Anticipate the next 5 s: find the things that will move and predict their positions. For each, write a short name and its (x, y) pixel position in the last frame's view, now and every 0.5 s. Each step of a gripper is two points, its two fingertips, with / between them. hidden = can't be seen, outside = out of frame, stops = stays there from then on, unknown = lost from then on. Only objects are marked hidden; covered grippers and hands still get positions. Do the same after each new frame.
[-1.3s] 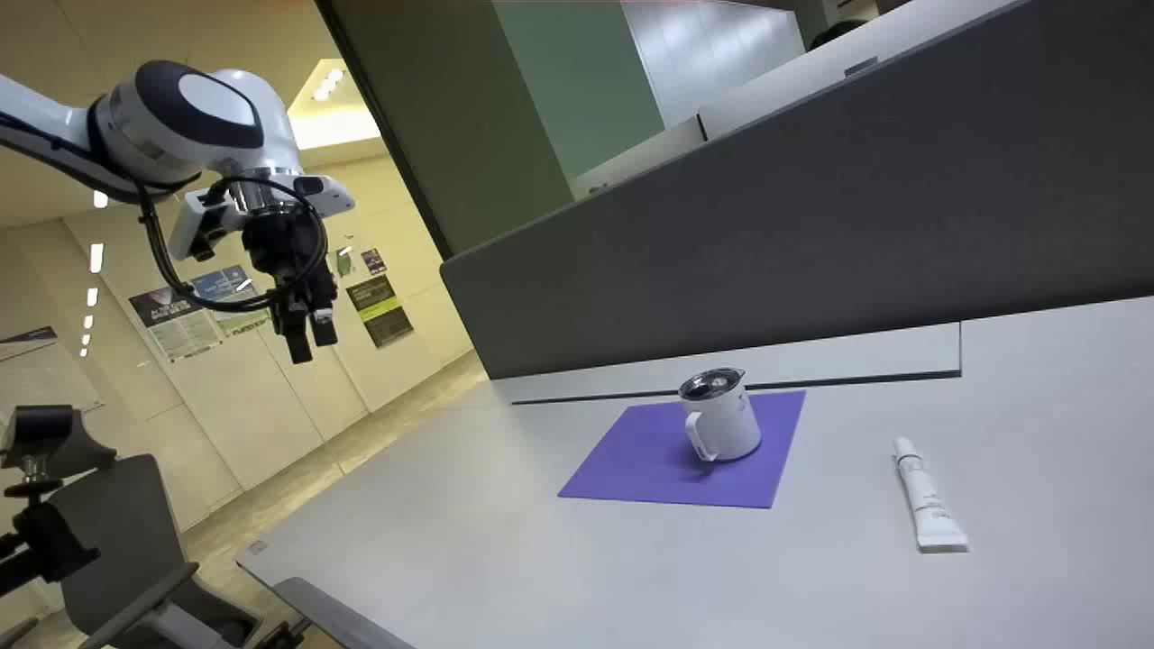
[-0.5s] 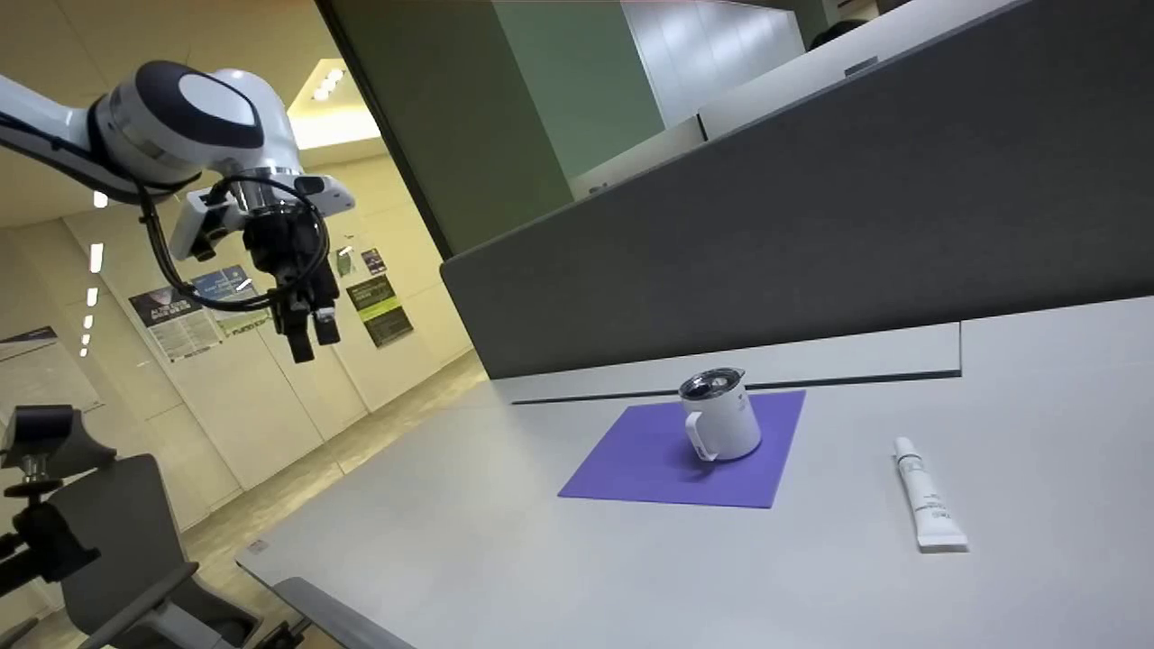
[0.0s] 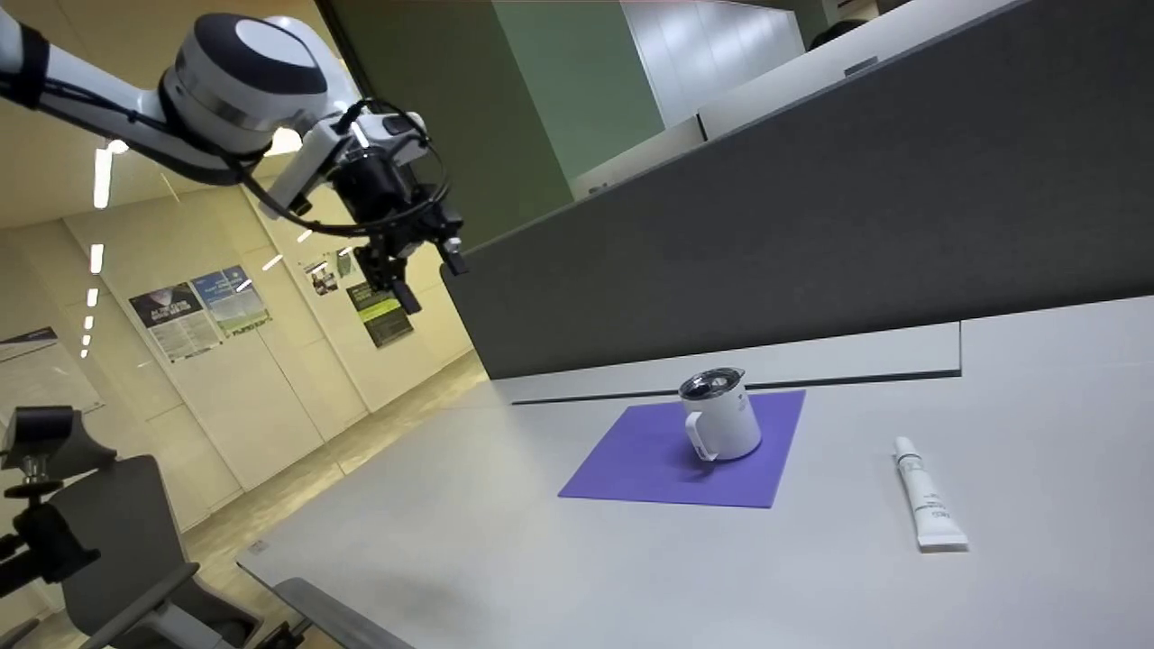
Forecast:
black two-finger gripper: (415, 312)/(460, 272) (497, 292)/(560, 241) (545, 285)/(612, 229) (563, 287)/(624, 238) (638, 299)/(668, 274) (681, 321)/(689, 316) (692, 352)/(698, 348) (692, 352)/(698, 348) (691, 369)/(697, 366) (691, 384)/(696, 380) (692, 389)/(697, 385)

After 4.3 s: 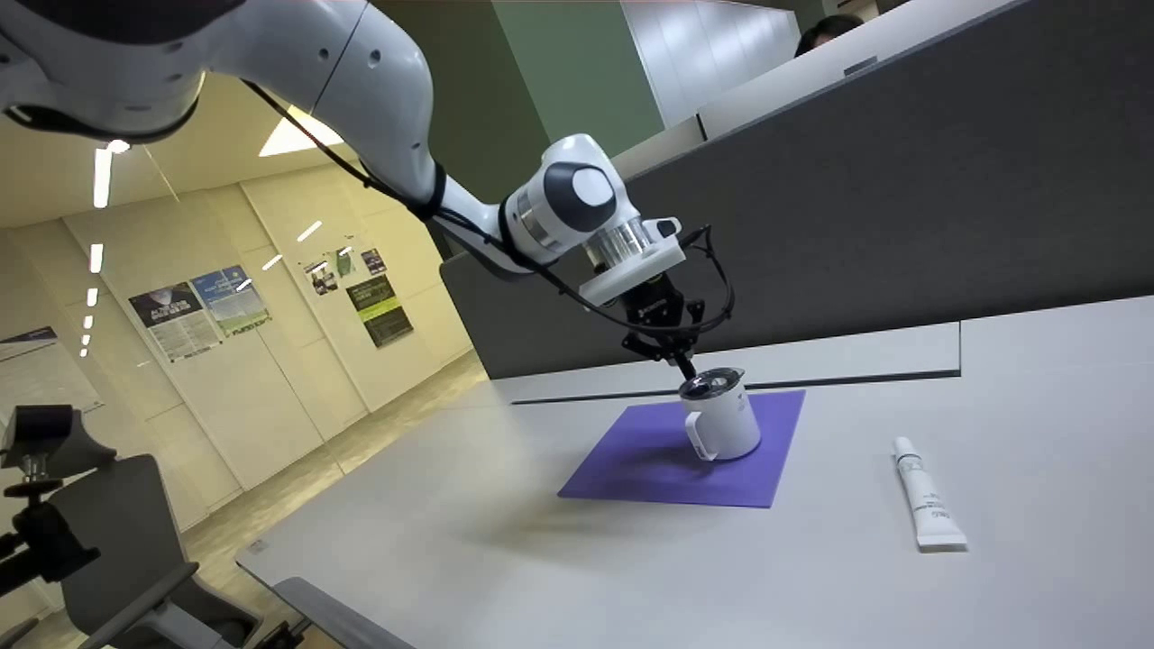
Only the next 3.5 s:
black two-finger gripper: (691, 382)/(696, 379) (692, 387)/(697, 383) (692, 391)/(698, 388) (694, 391)/(700, 387) (703, 383)/(709, 379) (704, 358)/(719, 352) (682, 330)/(732, 312) (675, 323)/(746, 298)

